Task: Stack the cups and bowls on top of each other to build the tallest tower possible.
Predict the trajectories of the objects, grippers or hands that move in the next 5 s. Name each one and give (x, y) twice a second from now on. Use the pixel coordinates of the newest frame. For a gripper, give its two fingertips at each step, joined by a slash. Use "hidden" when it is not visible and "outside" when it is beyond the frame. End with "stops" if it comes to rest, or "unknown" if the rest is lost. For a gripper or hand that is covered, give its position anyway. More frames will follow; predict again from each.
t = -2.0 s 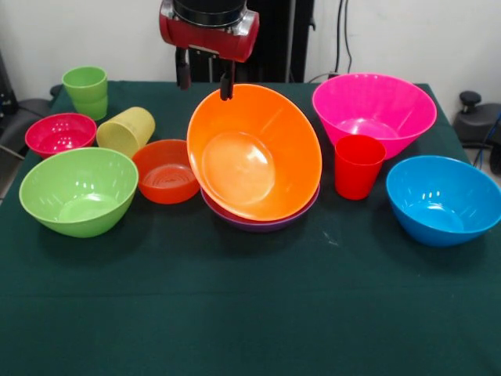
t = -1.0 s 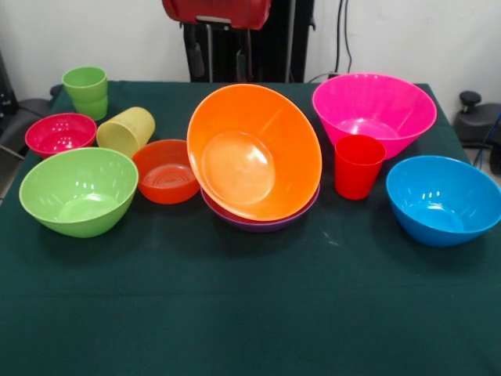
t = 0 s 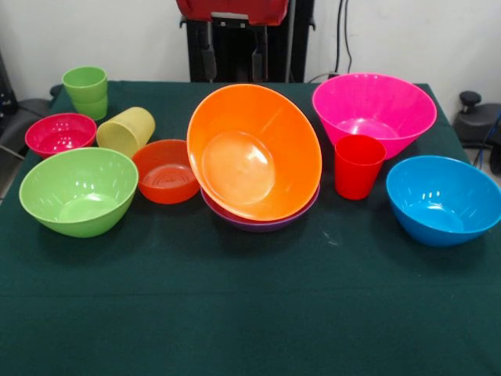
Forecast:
gripper: (257, 82)/(219, 78) (252, 82)/(215, 79) (224, 78)/(187, 76) (172, 79)/(136, 76) (167, 86)/(132, 84) (176, 84)/(139, 81) (206, 85)/(169, 84) (213, 83)/(175, 81) stops

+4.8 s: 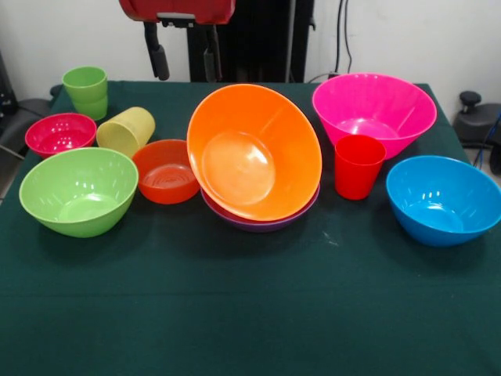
gripper: (210, 81)/(172, 79) (210, 81)/(172, 80) (209, 82)/(171, 80) (210, 84)/(172, 82) (216, 93)/(178, 92) (220, 95)/(183, 94) (221, 97)/(184, 95) (222, 104)/(185, 103) (223, 110)/(187, 109) (228, 114)/(192, 113) (227, 114)/(192, 113)

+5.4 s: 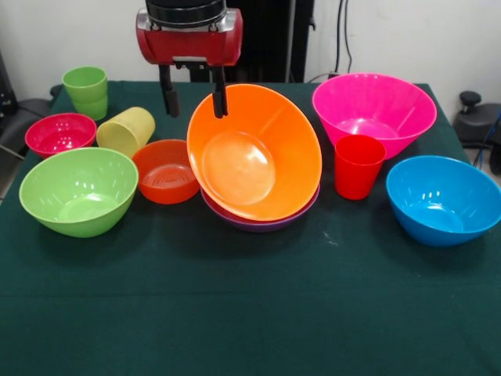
gripper: (219, 117)/(184, 116) (222, 130)/(189, 129) (220, 131)/(188, 131) (202, 130)/(202, 130) (195, 129)/(195, 129) (195, 129)/(195, 129) (194, 129)/(194, 129) (194, 129)/(194, 129) (210, 129)/(178, 128) stops

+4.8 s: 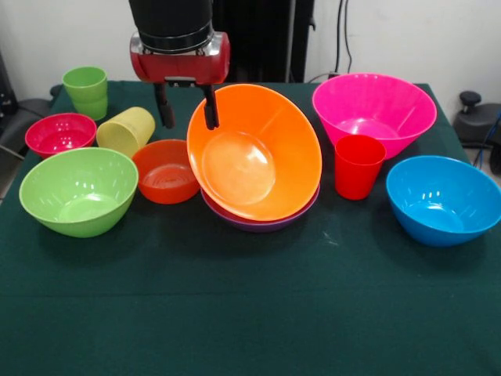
large orange bowl: (254, 152) (254, 152) (254, 152) (254, 152) (254, 152) (254, 152) (255, 154) (258, 162) (260, 172) stops
gripper: (210, 129)/(178, 128) (208, 130)/(176, 129) (206, 124)/(175, 122) (207, 106)/(178, 105) (210, 105)/(182, 104) (207, 120)/(180, 119) (215, 124)/(188, 123) (221, 130)/(195, 128) (219, 136)/(193, 134) (219, 136)/(193, 134) (209, 122)/(182, 119)

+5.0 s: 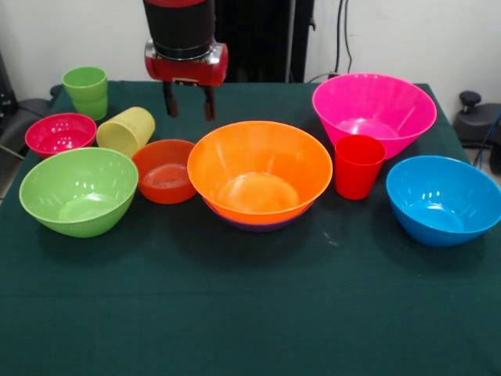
gripper: (209, 122)/(182, 119) (196, 92)/(168, 88) (176, 95)/(146, 89) (156, 101)/(124, 95) (143, 114)/(112, 108) (150, 116)/(119, 111) (161, 128)/(131, 124) (170, 151)/(142, 147) (162, 163)/(134, 158) (147, 139)/(117, 134) (129, 82)/(95, 75)

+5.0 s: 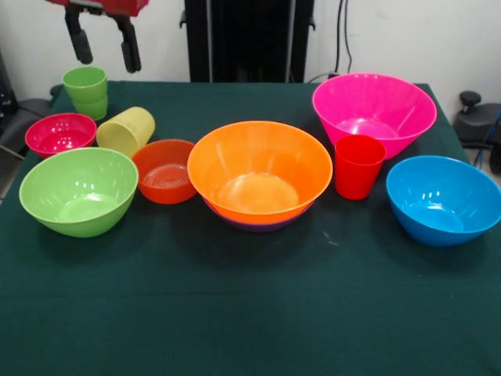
gripper: (130, 69)/(95, 62) (148, 35)/(109, 28) (180, 32)/(142, 26) (209, 32)/(173, 27) (232, 33)/(197, 29) (244, 37)/(208, 32) (262, 40)/(226, 36) (293, 40)/(258, 35) (315, 38)/(281, 32) (311, 36)/(277, 29) (303, 43)/(270, 36)

